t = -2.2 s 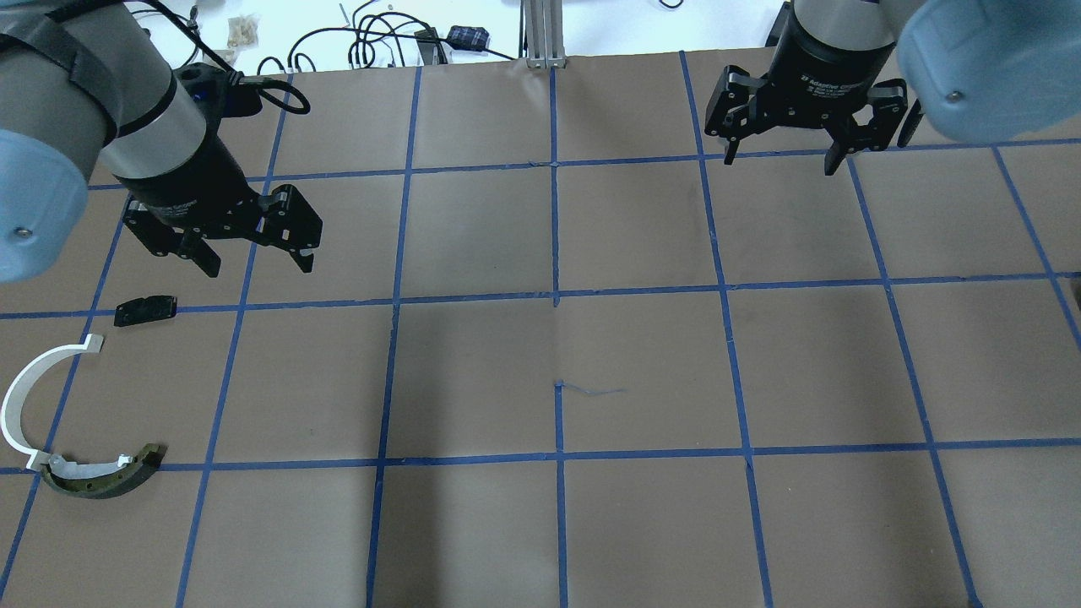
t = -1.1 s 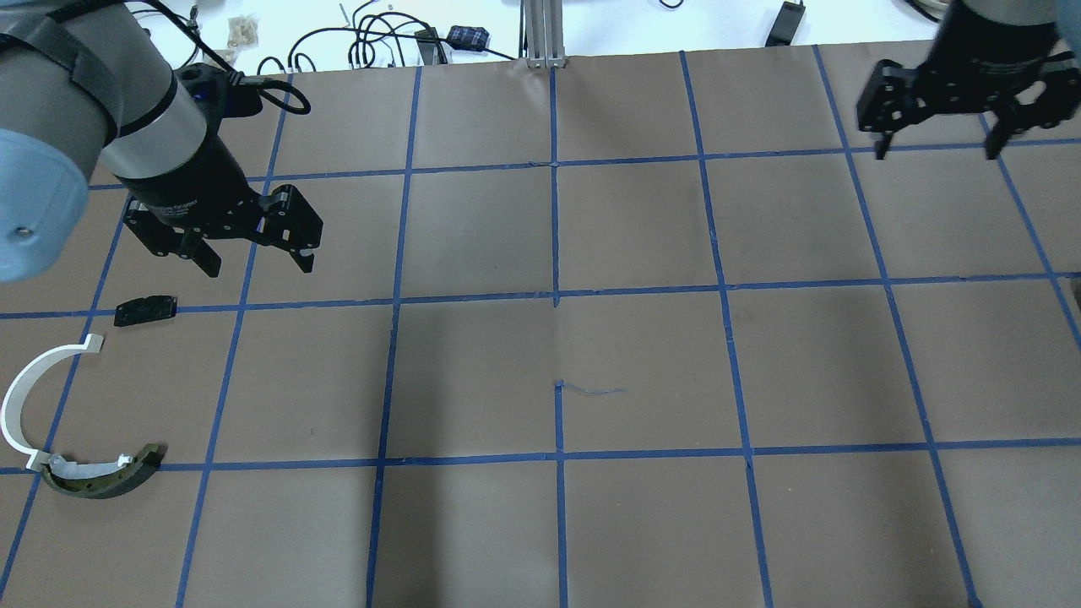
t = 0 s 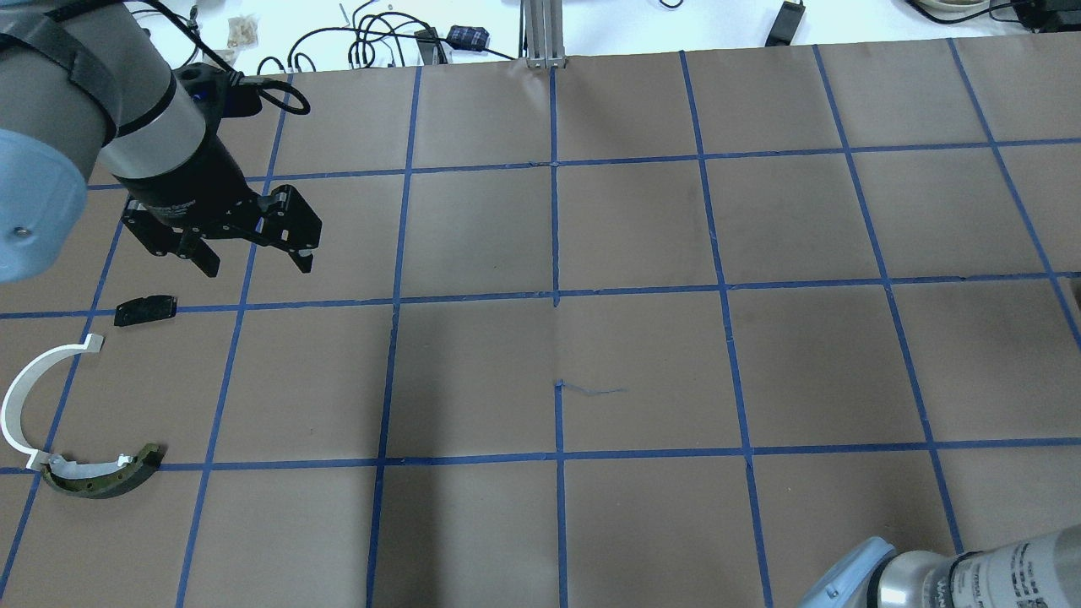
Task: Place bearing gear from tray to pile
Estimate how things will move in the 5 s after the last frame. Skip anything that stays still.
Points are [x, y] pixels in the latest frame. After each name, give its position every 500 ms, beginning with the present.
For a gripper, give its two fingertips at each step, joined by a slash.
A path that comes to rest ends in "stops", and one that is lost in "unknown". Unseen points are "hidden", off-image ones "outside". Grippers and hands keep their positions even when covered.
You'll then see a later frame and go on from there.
robot's right gripper: outside outside outside outside outside outside outside [1035, 154]/[1058, 147] [811, 165]/[833, 163] [621, 233]/[640, 232] [540, 275]/[557, 273]

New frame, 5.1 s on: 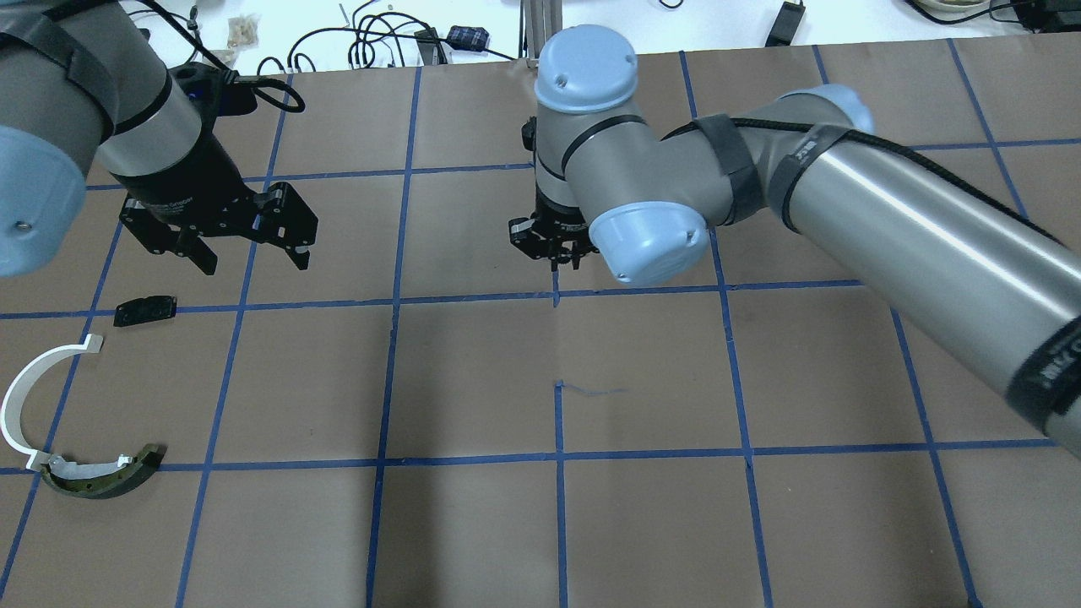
small black bearing gear: hidden [554, 301] [554, 301] [554, 301] [554, 301] [554, 301] [554, 301] [554, 301] [553, 300] [539, 277] [450, 268]
robot's left gripper: [216, 259]/[301, 255] [208, 245]/[292, 240] [230, 235]/[310, 230] [342, 230]/[413, 230] [452, 245]/[514, 246] [500, 270]/[557, 276] [512, 282]/[568, 289] [524, 291]/[571, 298] [535, 297]/[561, 301] [538, 285]/[552, 288] [457, 230]/[471, 232]
robot's right gripper: [535, 277]/[553, 275] [528, 277]/[550, 274] [585, 218]/[653, 202] [834, 159]/[916, 129] outside outside outside outside outside outside outside

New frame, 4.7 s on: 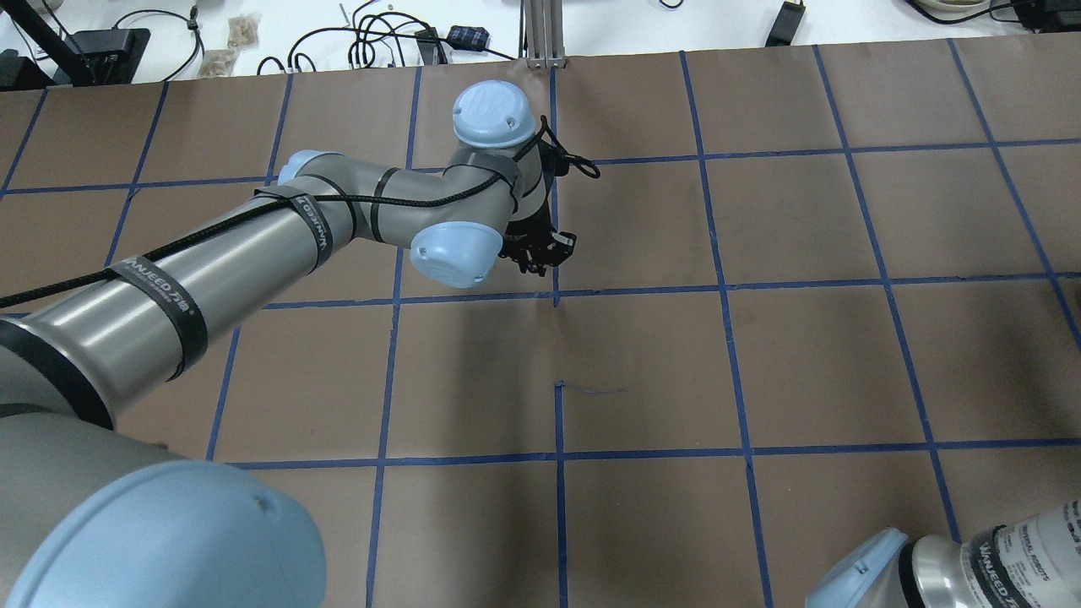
small black bearing gear: [534, 270] [410, 267] [286, 264] [173, 279] [88, 347] [92, 361] [106, 367] stops
robot's left gripper: [524, 266]/[538, 269] [418, 222]/[432, 224] [280, 224]/[294, 226] [151, 271]/[165, 273] [68, 341]/[81, 343] [88, 358]/[100, 359] [94, 361]/[109, 361] [72, 336]/[122, 338] [140, 263]/[197, 268] [254, 230]/[312, 238] [320, 249]/[381, 239]
robot's right gripper: outside outside outside [1051, 188]/[1066, 187] [880, 189]/[895, 189] [662, 191]/[675, 193] [553, 243]/[564, 244] [521, 259]/[542, 258] [543, 225]/[609, 219] [701, 186]/[781, 173] [773, 182]/[865, 179]

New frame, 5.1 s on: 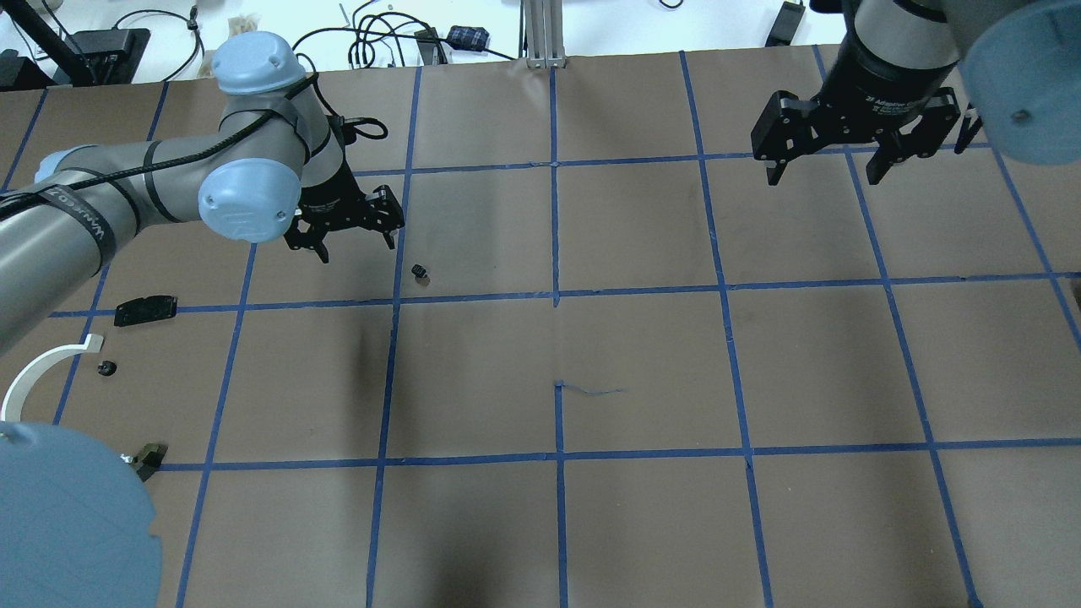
small black bearing gear: [419, 272] [419, 272] [419, 272] [419, 272] [409, 271] [367, 254] [289, 260] [118, 312] [93, 355] [104, 365] [114, 363]
robot's left gripper: [327, 252]/[387, 240] [372, 261]/[425, 237] [386, 275]/[436, 249] [392, 281]/[433, 259] [408, 276]/[416, 272] [360, 251]/[368, 249] [239, 250]/[248, 250] [112, 314]/[121, 313] [83, 361]/[91, 360] [105, 364]/[113, 363] [110, 359]/[118, 358]
robot's right gripper: [776, 179]/[868, 177] [783, 162]/[878, 161] [763, 149]/[856, 154] [761, 149]/[854, 152] [759, 152]/[850, 155] stops

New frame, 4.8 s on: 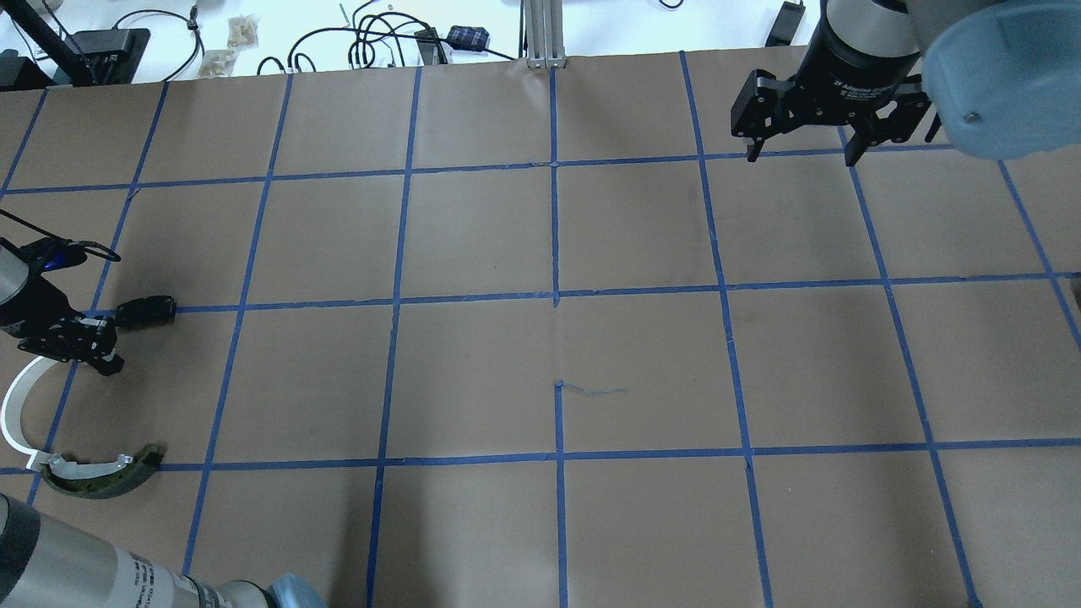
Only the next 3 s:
robot's left gripper: [109, 360]/[116, 359] [115, 357]/[123, 355] [105, 356]/[132, 352] [86, 321]/[141, 316] [101, 252]/[163, 254] [153, 201]/[230, 206] [190, 206]/[275, 215]

